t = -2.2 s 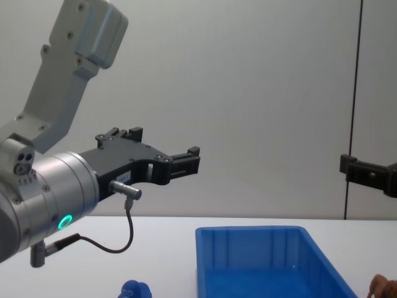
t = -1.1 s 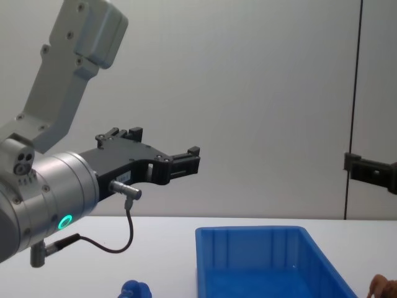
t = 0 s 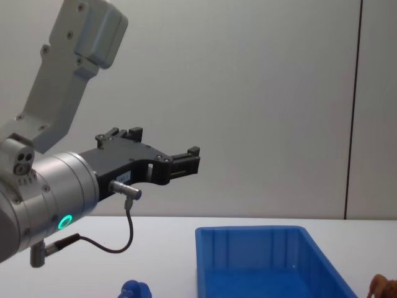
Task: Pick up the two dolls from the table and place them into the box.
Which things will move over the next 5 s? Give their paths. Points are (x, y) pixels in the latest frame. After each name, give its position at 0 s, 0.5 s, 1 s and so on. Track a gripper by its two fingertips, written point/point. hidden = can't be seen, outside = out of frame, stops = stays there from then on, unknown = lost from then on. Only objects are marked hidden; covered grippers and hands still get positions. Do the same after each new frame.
tan toy animal: hidden hidden hidden hidden hidden hidden (377, 218) (333, 224) (298, 230) hidden hidden
robot's right gripper: outside outside outside outside outside outside (385, 212)/outside (327, 195)/(342, 190) (288, 222)/(309, 214) (282, 220)/(321, 205) (326, 225)/(370, 211)

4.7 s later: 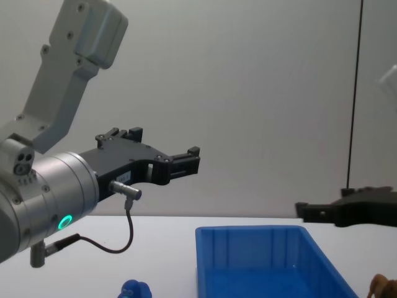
brown toy lion: (386, 291) (386, 291) (386, 291) (386, 291) (386, 291) (384, 284) (363, 248) (337, 205) (290, 275) (253, 289) (247, 288)
robot's right gripper: (295, 217)/(337, 202) (341, 237)/(386, 222) (364, 277)/outside outside outside (375, 290)/(393, 285) (370, 250)/(388, 245) (336, 195)/(353, 190) (295, 209)/(320, 200) (289, 221)/(331, 204) (326, 224)/(367, 207)

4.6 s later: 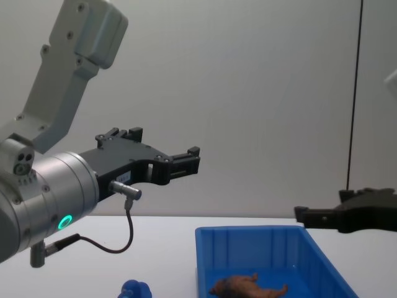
blue doll: (135, 293) (135, 293) (135, 293) (135, 293) (135, 293) (135, 293) (134, 293) (134, 293) (140, 274) (156, 227) (201, 182)
robot's left gripper: (139, 135)/(192, 154) (139, 135)/(192, 154) (133, 147)/(185, 168) (115, 195)/(164, 217) (105, 234)/(148, 255) (109, 257)/(147, 281) (117, 274)/outside (125, 286)/outside (126, 286)/outside (139, 238)/(152, 249) (199, 175)/(210, 183)
robot's right gripper: (295, 221)/(336, 204) (332, 225)/(373, 207) (345, 227)/(386, 209) (348, 228)/(390, 210) stops

